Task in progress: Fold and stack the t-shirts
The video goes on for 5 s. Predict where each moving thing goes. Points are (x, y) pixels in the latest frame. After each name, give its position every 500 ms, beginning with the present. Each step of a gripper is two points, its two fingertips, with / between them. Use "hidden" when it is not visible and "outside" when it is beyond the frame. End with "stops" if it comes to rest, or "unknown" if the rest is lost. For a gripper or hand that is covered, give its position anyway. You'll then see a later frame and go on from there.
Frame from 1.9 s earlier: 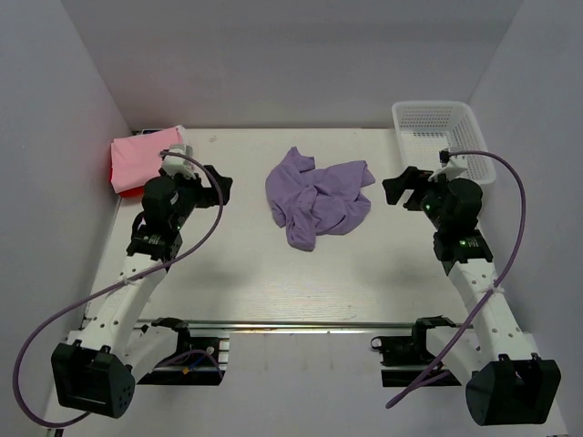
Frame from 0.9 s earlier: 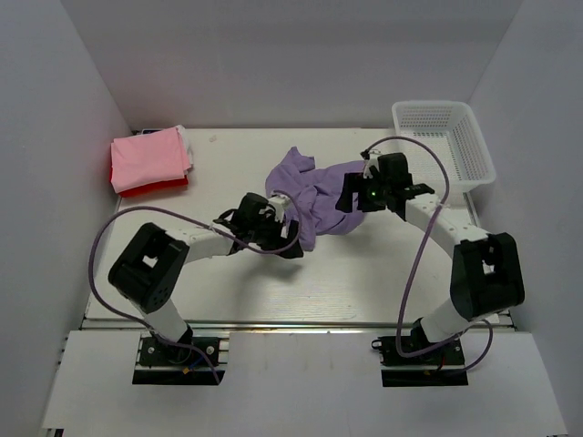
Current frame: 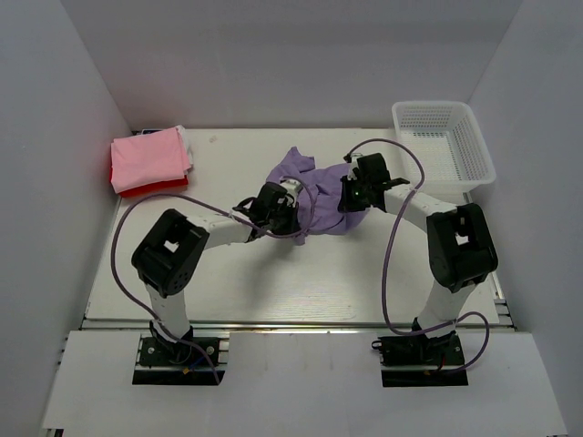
purple t-shirt: (316, 195) (321, 181) (321, 190) (322, 199) (322, 208) (307, 227) (304, 224) stops
robot's left gripper: (300, 231)/(300, 231) (294, 183)/(294, 183) (281, 128)/(281, 128) (258, 124)/(258, 124) (260, 123)/(260, 123) (230, 185)/(248, 184) (234, 183)/(261, 184) (232, 258)/(258, 257) (225, 294)/(241, 289) (239, 286)/(239, 286) (239, 269)/(239, 269)
robot's right gripper: (339, 208)/(339, 208) (354, 164)/(354, 164) (372, 118)/(372, 118) (420, 123)/(420, 123) (372, 111)/(372, 111) (306, 157)/(322, 152) (330, 176)/(355, 173) (336, 254)/(361, 253) (335, 257)/(359, 259) (333, 246)/(358, 249) (353, 283)/(381, 287)

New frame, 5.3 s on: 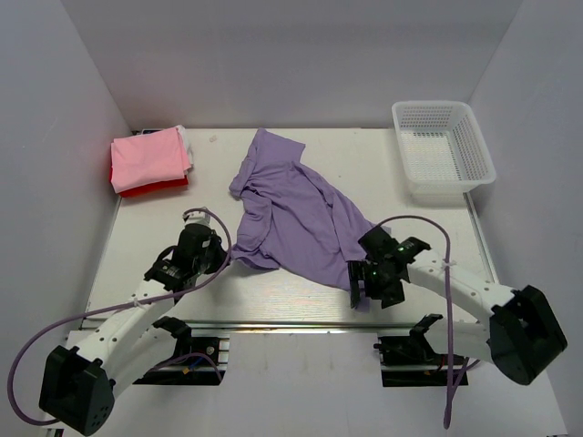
purple t-shirt: (303, 221) (303, 221) (303, 219) (287, 190) (303, 177) (269, 168) (259, 203) (271, 242) (287, 247) (289, 239) (291, 228)
robot's left gripper: (229, 256)/(229, 256) (226, 256)/(226, 256) (226, 255)/(226, 255) (201, 180)/(201, 180) (148, 106)/(148, 106) (55, 59)/(55, 59) outside (106, 51)/(106, 51) (219, 112)/(219, 112) (207, 140)/(207, 140) (199, 135)/(199, 135)
robot's right gripper: (352, 305)/(381, 306) (358, 308)/(377, 306) (355, 290)/(355, 290) (391, 216)/(391, 216) (432, 128)/(432, 128) (485, 83)/(485, 83) (542, 118)/(542, 118) (464, 123)/(464, 123) (387, 167)/(387, 167) (380, 155)/(380, 155) (377, 142)/(377, 142)

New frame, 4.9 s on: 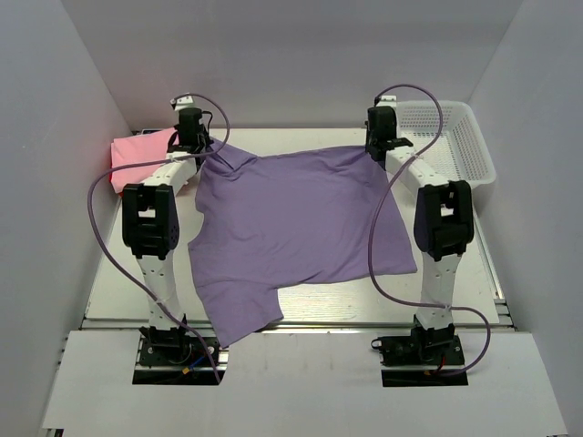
purple t-shirt: (291, 230) (291, 222) (291, 216) (291, 219) (291, 229) (291, 234) (291, 235) (291, 235) (292, 234) (292, 228) (290, 216)
robot's left gripper: (199, 136)/(199, 136) (204, 112)/(204, 112) (214, 132)/(214, 132) (205, 150)/(205, 150) (206, 191)/(206, 191) (211, 225)/(211, 225) (199, 238)/(222, 225) (213, 206)/(235, 194) (225, 199)/(245, 188) (218, 197)/(240, 187) (215, 182)/(236, 174)
robot's right gripper: (379, 144)/(379, 144) (377, 131)/(377, 131) (382, 134)/(382, 134) (386, 146)/(386, 146) (394, 151)/(394, 151) (397, 161)/(397, 161) (384, 181)/(401, 182) (369, 157)/(386, 157) (382, 171)/(382, 171) (392, 157)/(392, 157) (385, 145)/(395, 145)

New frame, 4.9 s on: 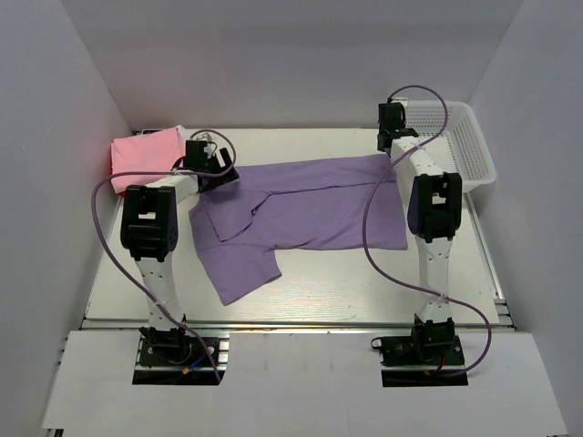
purple t-shirt: (291, 218) (287, 203) (287, 203) (287, 203) (287, 203) (287, 203) (287, 202) (288, 201) (291, 196) (290, 189) (291, 182)
robot's left gripper: (215, 185)/(236, 177) (220, 162)/(242, 155) (216, 155)/(240, 150) (199, 257)/(224, 244) (190, 282)/(214, 266) (204, 267)/(204, 267) (207, 257)/(207, 257) (211, 248)/(211, 248) (214, 207)/(214, 207) (214, 171)/(214, 171) (208, 156)/(208, 156)
robot's right gripper: (388, 146)/(396, 147) (358, 144)/(383, 140) (355, 155)/(382, 156) (360, 235)/(385, 242) (364, 232)/(390, 239) (367, 238)/(393, 246) (369, 247)/(395, 255) (379, 244)/(389, 247) (381, 236)/(381, 236) (381, 210)/(381, 210) (388, 194)/(388, 194)

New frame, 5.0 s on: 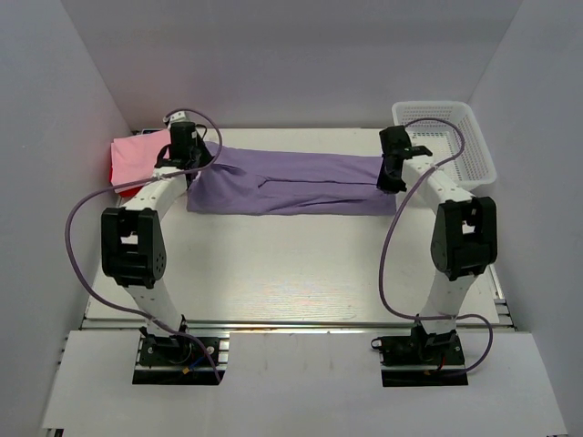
purple t-shirt: (291, 182) (291, 178) (291, 178) (291, 178) (291, 178) (291, 178) (291, 178) (297, 170) (299, 197) (301, 213) (302, 214)
robot's left gripper: (207, 156)/(207, 156) (202, 139)/(202, 139) (197, 142)/(219, 131) (214, 147)/(236, 140) (226, 174)/(247, 166) (224, 175)/(245, 168) (224, 175)/(245, 167) (229, 158)/(249, 151) (258, 140)/(274, 133) (294, 144)/(311, 141) (290, 131)/(308, 129)
robot's right gripper: (388, 192)/(388, 192) (391, 180)/(391, 180) (375, 166)/(398, 169) (353, 176)/(379, 177) (342, 186)/(365, 189) (350, 159)/(373, 164) (357, 159)/(381, 161) (351, 177)/(375, 182) (301, 250)/(322, 248) (280, 301)/(296, 288) (278, 282)/(294, 266)

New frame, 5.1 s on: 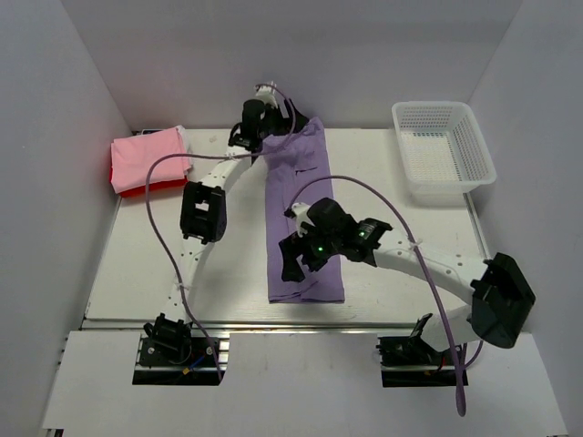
purple t-shirt: (302, 214) (302, 214) (302, 214) (301, 214) (300, 215) (299, 210) (297, 191) (297, 183) (296, 180) (291, 175) (291, 175)
robot's left gripper: (289, 121)/(308, 119) (258, 165)/(283, 166) (264, 274)/(288, 275) (267, 293)/(285, 297) (277, 297)/(277, 297) (279, 285)/(279, 285) (275, 232)/(275, 232) (273, 200)/(273, 200) (272, 190)/(272, 190) (255, 165)/(271, 152) (246, 184)/(266, 174)
robot's right gripper: (282, 277)/(301, 262) (325, 274)/(350, 271) (328, 289)/(352, 288) (323, 291)/(343, 292) (337, 296)/(337, 296) (333, 282)/(333, 282) (332, 231)/(332, 231) (328, 195)/(328, 195) (323, 186)/(323, 186) (314, 153)/(325, 165) (311, 166)/(330, 173)

